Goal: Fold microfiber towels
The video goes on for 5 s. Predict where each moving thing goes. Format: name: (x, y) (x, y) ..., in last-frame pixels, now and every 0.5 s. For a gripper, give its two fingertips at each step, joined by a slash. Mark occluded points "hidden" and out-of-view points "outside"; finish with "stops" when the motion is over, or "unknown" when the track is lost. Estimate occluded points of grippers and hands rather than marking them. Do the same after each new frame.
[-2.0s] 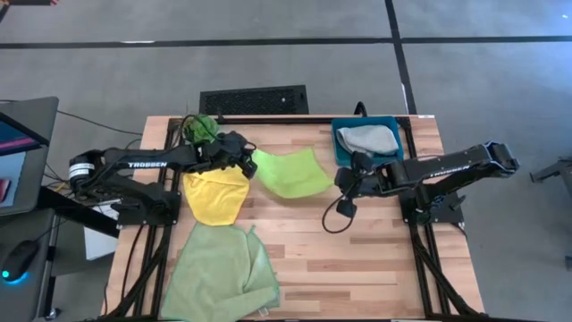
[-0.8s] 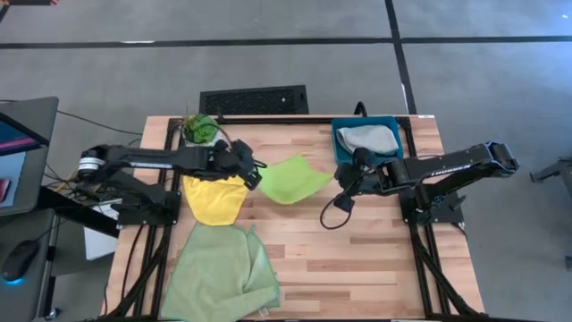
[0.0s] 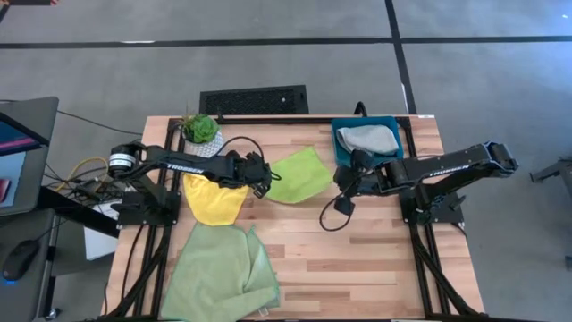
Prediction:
lime green towel: (297, 178) (298, 183) (298, 183) (294, 181) (295, 175) (304, 164) (307, 152) (312, 147) stops
robot's left gripper: (254, 172)/(254, 172) (252, 176)/(252, 176) (252, 176)/(252, 176) (253, 170)/(256, 175) (275, 169)/(277, 175) (296, 193)/(296, 199) (295, 186)/(296, 192) (294, 189)/(295, 194) (301, 183)/(303, 188) (299, 176)/(302, 180) (303, 176)/(306, 181)
robot's right gripper: (335, 182)/(335, 181) (337, 194)/(337, 194) (336, 192)/(337, 192) (330, 176)/(330, 176) (318, 147)/(318, 146) (317, 128)/(317, 128) (318, 114)/(318, 114) (320, 107)/(321, 107) stops

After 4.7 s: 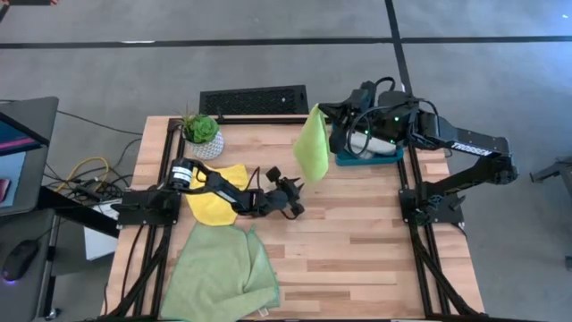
lime green towel: (312, 147) (311, 145) (309, 144) (310, 145) (313, 164) (306, 170) (288, 174) (279, 175) (278, 176) (266, 165) (264, 168)
robot's left gripper: (301, 179)/(304, 183) (302, 174)/(305, 178) (296, 167)/(300, 171) (296, 167)/(296, 167) (295, 170)/(295, 170) (285, 159)/(285, 159) (267, 155)/(267, 156) (257, 154)/(257, 154) (258, 152)/(258, 152) (258, 139)/(258, 139) (261, 148)/(261, 148)
robot's right gripper: (320, 107)/(321, 106) (320, 105)/(320, 104) (320, 105)/(320, 104) (320, 106)/(321, 106) (330, 127)/(331, 126) (333, 144)/(333, 143) (317, 155)/(317, 155) (314, 154)/(314, 153) (308, 162)/(309, 155) (290, 182)/(289, 173) (267, 187)/(266, 179)

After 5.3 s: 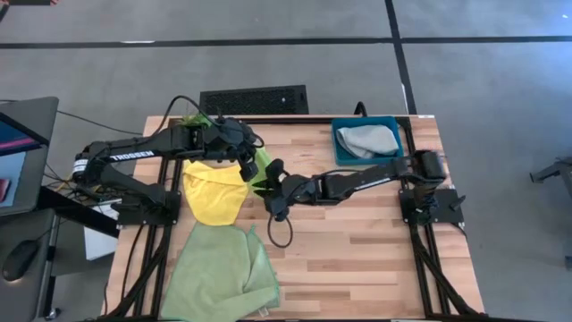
lime green towel: (263, 169) (271, 171) (271, 168) (270, 171) (269, 174) (269, 175) (270, 174) stops
robot's left gripper: (261, 149)/(261, 149) (253, 151)/(253, 151) (246, 165)/(246, 165) (245, 167)/(245, 167) (246, 166)/(246, 166) (250, 165)/(250, 165) (253, 165)/(253, 165) (254, 169)/(254, 169) stops
robot's right gripper: (255, 190)/(253, 184) (265, 174)/(265, 167) (272, 156)/(273, 150) (270, 156)/(272, 150) (254, 190)/(256, 182) (255, 177)/(258, 170) (254, 172)/(258, 165) (259, 171)/(263, 165) (267, 173)/(271, 167) (275, 182)/(279, 175) (275, 187)/(278, 180)

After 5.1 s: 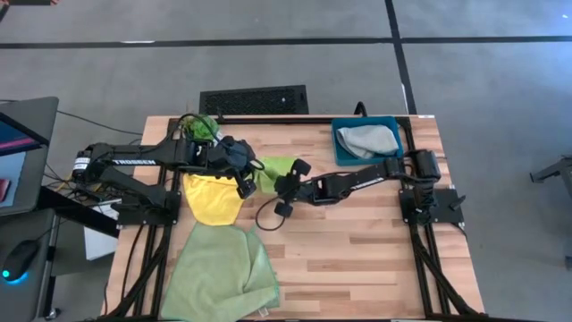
lime green towel: (274, 174) (274, 174) (276, 168) (279, 153) (285, 150) (288, 169) (285, 190) (283, 201) stops
robot's left gripper: (256, 169)/(256, 169) (256, 169)/(256, 169) (252, 166)/(252, 166) (249, 134)/(249, 134) (254, 129)/(254, 129) (257, 166)/(257, 166) (256, 207)/(256, 207) (247, 220)/(247, 220) (245, 204)/(245, 204) (251, 190)/(251, 190) (250, 187)/(251, 189)
robot's right gripper: (275, 186)/(278, 180) (277, 190)/(279, 185) (292, 175)/(292, 175) (322, 134)/(322, 134) (328, 126)/(328, 126) (330, 172)/(330, 171) (332, 203)/(332, 203) (321, 214)/(321, 214) (315, 201)/(315, 200) (318, 187)/(318, 187) (319, 187)/(320, 184)

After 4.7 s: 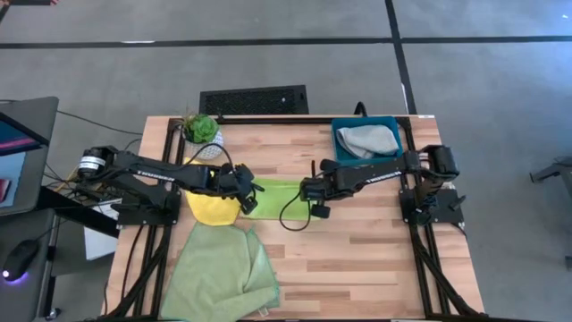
lime green towel: (282, 199) (283, 199) (283, 199) (283, 199) (283, 199) (283, 199) (283, 197) (288, 198) (298, 197) (304, 197) (310, 196)
robot's left gripper: (251, 190)/(251, 190) (247, 184)/(250, 188) (252, 190)/(254, 197) (251, 210)/(251, 217) (249, 209)/(250, 215) (248, 211)/(249, 214) (258, 206)/(258, 206) (277, 202)/(277, 202) (290, 197)/(290, 197) (296, 192)/(296, 192) (314, 189)/(314, 189)
robot's right gripper: (319, 187)/(319, 187) (318, 186)/(319, 179) (313, 184)/(316, 171) (309, 191)/(312, 178) (309, 192)/(312, 179) (309, 197)/(311, 184) (312, 202)/(315, 191) (314, 206)/(316, 196) (313, 204)/(315, 194) (314, 194)/(316, 184) (322, 198)/(324, 186)

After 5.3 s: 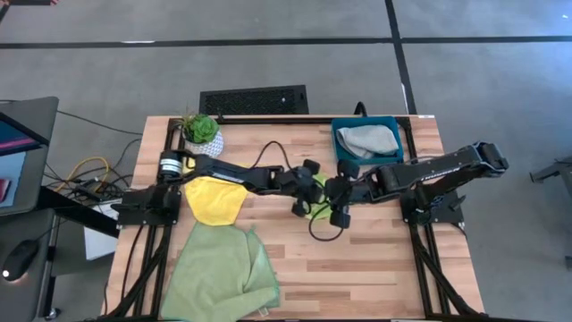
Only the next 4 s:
robot's left gripper: (323, 190)/(323, 190) (323, 190)/(322, 193) (322, 186)/(321, 194) (301, 186)/(299, 194) (288, 189)/(287, 198) stops
robot's right gripper: (325, 201)/(327, 190) (327, 200)/(329, 189) (327, 200)/(329, 189) (329, 202)/(331, 191) (329, 215)/(328, 205) stops

